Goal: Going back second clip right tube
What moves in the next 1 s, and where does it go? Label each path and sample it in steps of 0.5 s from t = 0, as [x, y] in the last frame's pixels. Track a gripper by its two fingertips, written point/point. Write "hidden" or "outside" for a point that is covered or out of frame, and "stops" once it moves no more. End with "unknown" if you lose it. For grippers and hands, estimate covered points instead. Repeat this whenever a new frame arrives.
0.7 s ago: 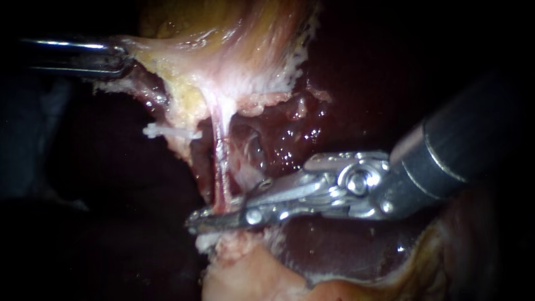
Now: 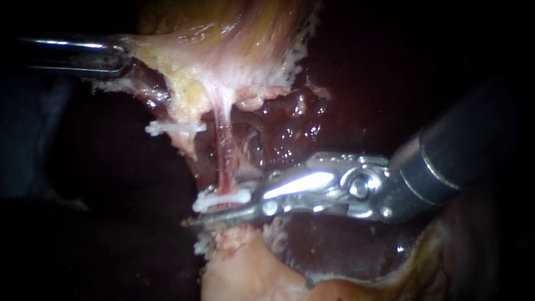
right gripper: [201, 191]/[189, 223] [247, 167]/[243, 212] [306, 146]/[305, 198]

